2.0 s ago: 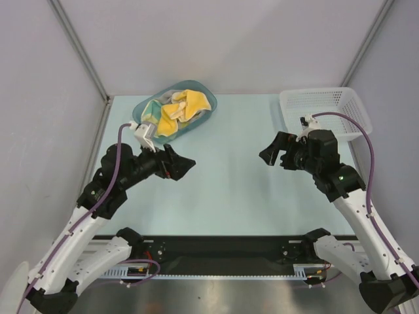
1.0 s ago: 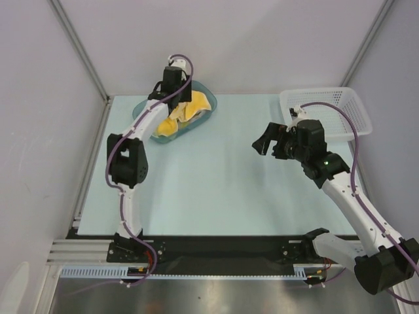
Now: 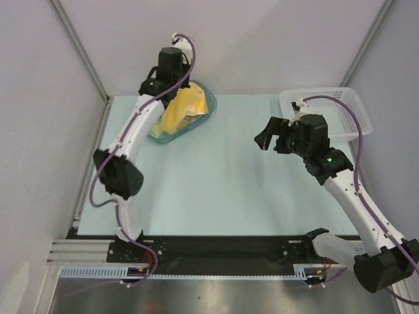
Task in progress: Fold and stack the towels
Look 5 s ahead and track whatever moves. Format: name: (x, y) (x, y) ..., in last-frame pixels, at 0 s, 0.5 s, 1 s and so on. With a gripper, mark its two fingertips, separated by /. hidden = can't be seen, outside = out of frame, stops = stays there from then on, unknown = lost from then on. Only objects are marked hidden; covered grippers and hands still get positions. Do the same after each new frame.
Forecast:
yellow chick towel: (183, 107) (225, 171) (231, 190) (231, 190) (231, 190) (231, 190) (231, 190) (244, 135) (240, 159) (242, 181) (231, 169)
robot's left gripper: (185, 76)/(185, 76) (203, 151)/(203, 151) (193, 173)/(209, 177) (225, 147)/(236, 151) (222, 153)/(232, 156) (224, 155)/(229, 157) (230, 158)/(230, 158) (205, 98)/(205, 98) (200, 144)/(200, 144) (201, 113)/(201, 113) (210, 115)/(210, 115)
robot's right gripper: (256, 138)/(276, 140) (263, 149)/(284, 151) (267, 174)/(280, 179) (275, 171)/(282, 175) (274, 170)/(281, 173) (274, 168)/(280, 172) (274, 166)/(274, 166) (280, 96)/(280, 96) (289, 134)/(289, 134) (274, 109)/(274, 109) (260, 123)/(260, 123)

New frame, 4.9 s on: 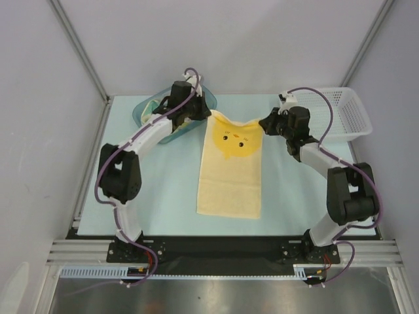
yellow chick towel: (231, 167) (230, 177) (230, 186) (230, 189) stops
robot's left gripper: (211, 113)/(211, 113) (205, 131)/(205, 131) (202, 173)/(202, 173) (200, 184)/(200, 184) (195, 192)/(200, 192) (194, 188)/(204, 188) (194, 202)/(202, 202) (196, 205)/(202, 205) stops
robot's right gripper: (261, 121)/(261, 121) (260, 134)/(260, 134) (261, 174)/(261, 174) (258, 189)/(258, 189) (256, 200)/(259, 200) (254, 195)/(259, 195) (258, 205)/(264, 206) (257, 212)/(261, 213) (258, 212)/(259, 212) stops

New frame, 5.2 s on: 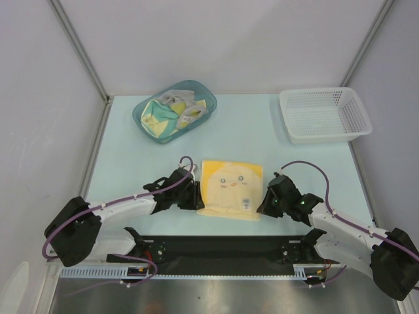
robot's left gripper: (197, 205)/(204, 206) (197, 204)/(205, 205) (198, 205)/(205, 206) (198, 206)/(203, 207) (202, 202)/(202, 202) (195, 211)/(195, 211) (196, 214)/(198, 214) (204, 178)/(214, 179) (203, 174)/(210, 175) (204, 160)/(215, 162) (204, 150)/(214, 155)
robot's right gripper: (258, 211)/(258, 211) (258, 211)/(258, 211) (257, 210)/(257, 210) (257, 210)/(257, 210) (257, 208)/(257, 208) (259, 216)/(259, 216) (259, 219)/(260, 219) (256, 192)/(259, 193) (260, 177)/(260, 177) (261, 162)/(265, 163) (256, 165)/(262, 165)

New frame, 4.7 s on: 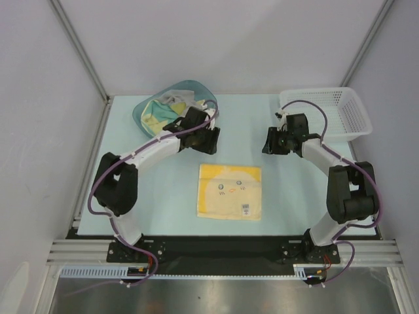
yellow chick towel: (229, 192) (229, 192) (229, 192) (229, 192) (230, 182) (230, 175) (232, 180) (231, 185) (231, 188) stops
robot's left gripper: (205, 148)/(216, 151) (203, 155)/(212, 161) (203, 161)/(210, 166) (203, 165)/(205, 167) (202, 157)/(202, 157) (201, 149)/(201, 149) (203, 159)/(203, 159) (203, 169)/(203, 169) (200, 177)/(200, 177) (201, 187)/(201, 187) (197, 189)/(199, 192)
robot's right gripper: (262, 151)/(269, 152) (255, 167)/(261, 167) (257, 167)/(259, 167) (259, 168)/(259, 168) (259, 157)/(259, 157) (260, 151)/(260, 151) (266, 156)/(266, 156) (266, 170)/(266, 170) (264, 182)/(264, 182) (264, 193)/(264, 193) (263, 195)/(265, 195)

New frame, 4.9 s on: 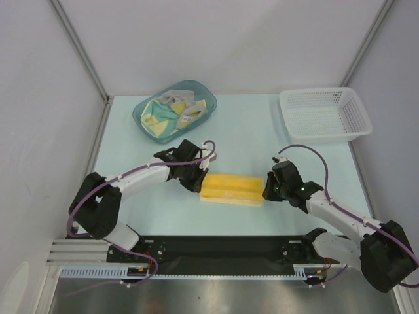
yellow chick towel: (231, 190) (231, 190) (231, 190) (231, 190) (231, 190) (231, 190) (231, 190) (230, 190) (230, 190) (226, 189) (234, 173)
robot's left gripper: (198, 189)/(199, 191) (196, 180)/(203, 184) (194, 195)/(200, 196) (202, 179)/(210, 180) (197, 190)/(205, 192) (204, 177)/(214, 178) (203, 180)/(212, 182) (201, 182)/(210, 183) (200, 182)/(210, 183) (193, 182)/(204, 182) (174, 162)/(187, 160)
robot's right gripper: (263, 194)/(265, 194) (258, 190)/(262, 191) (258, 199)/(262, 200) (253, 198)/(256, 199) (254, 194)/(258, 195) (257, 184)/(260, 185) (259, 182)/(269, 185) (253, 193)/(263, 195) (253, 194)/(258, 195) (252, 193)/(252, 193) (256, 175)/(256, 175)

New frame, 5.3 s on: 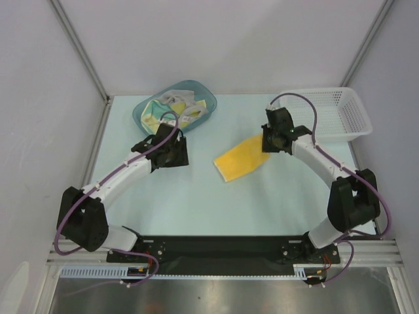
yellow chick towel: (243, 158) (256, 136) (279, 119) (296, 108) (307, 109) (314, 114) (316, 118) stops
grey and yellow towel: (183, 107) (183, 107) (183, 107) (183, 107) (183, 107) (183, 107) (183, 107) (183, 107) (183, 107) (183, 103) (183, 97)
robot's left gripper: (174, 163)/(187, 161) (175, 166)/(188, 166) (176, 166)/(190, 166) (176, 167)/(190, 167) (179, 168)/(193, 168) (183, 158)/(197, 158) (182, 158)/(197, 159) (175, 141)/(190, 141) (163, 105)/(176, 105) (179, 112)/(186, 114) (183, 96)/(183, 96)
robot's right gripper: (264, 149)/(264, 149) (278, 125)/(278, 125) (300, 111)/(300, 111) (322, 101)/(322, 101) (334, 107)/(334, 107) (332, 114)/(332, 114) (345, 118)/(353, 120) (322, 111)/(332, 114) (263, 99)/(284, 102) (236, 125)/(256, 125) (236, 124)/(256, 123)

